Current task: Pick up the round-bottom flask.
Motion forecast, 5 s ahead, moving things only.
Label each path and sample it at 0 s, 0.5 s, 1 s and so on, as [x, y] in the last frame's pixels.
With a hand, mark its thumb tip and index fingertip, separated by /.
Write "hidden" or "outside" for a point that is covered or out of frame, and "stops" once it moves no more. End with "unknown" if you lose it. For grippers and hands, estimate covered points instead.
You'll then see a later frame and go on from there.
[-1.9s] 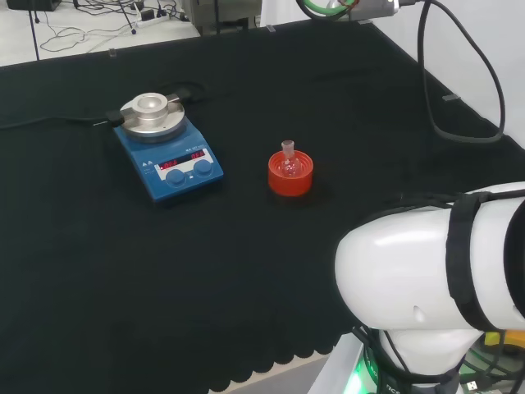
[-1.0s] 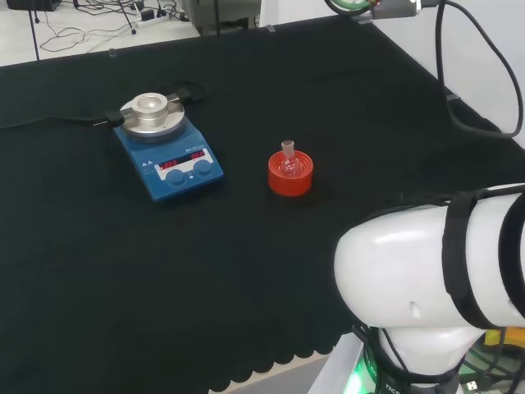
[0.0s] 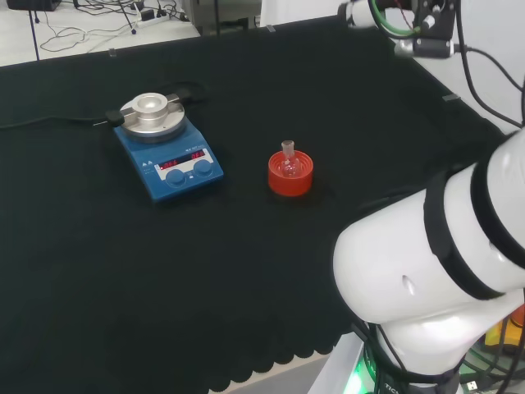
robot hand: [340, 12]/[358, 0] [330, 55]/[346, 35] [318, 97]/[331, 69] [304, 125]/[315, 95] [292, 138]/[305, 110] [284, 146]/[297, 122] [283, 148]/[294, 126] [282, 151]/[293, 129] stops

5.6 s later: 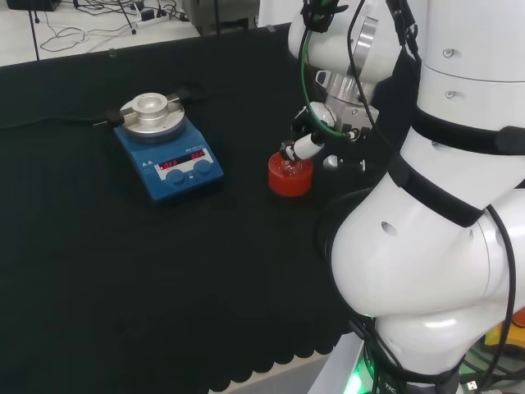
robot hand: [282, 149]/[293, 130] [279, 152]/[290, 132] [277, 154]/[287, 133] [279, 154]/[288, 134] [280, 154]/[290, 134] [280, 153]/[290, 135] [280, 153]/[290, 134] [280, 153]/[290, 133] [278, 154]/[286, 135] [278, 153]/[285, 139] [279, 153]/[285, 141]

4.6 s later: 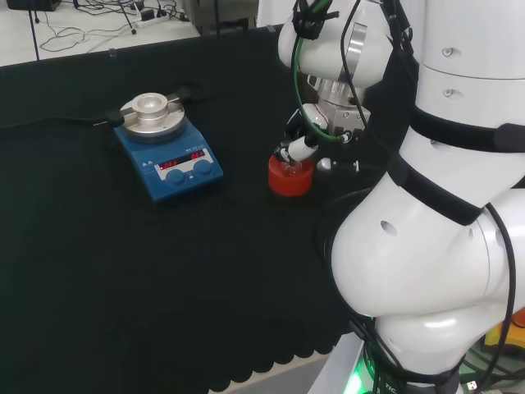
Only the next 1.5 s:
glass round-bottom flask: [290, 161] [291, 158] [293, 149] [294, 140]
robot hand: [278, 153]/[285, 140] [279, 152]/[286, 140] [283, 143]/[288, 132] [285, 135]/[290, 124]

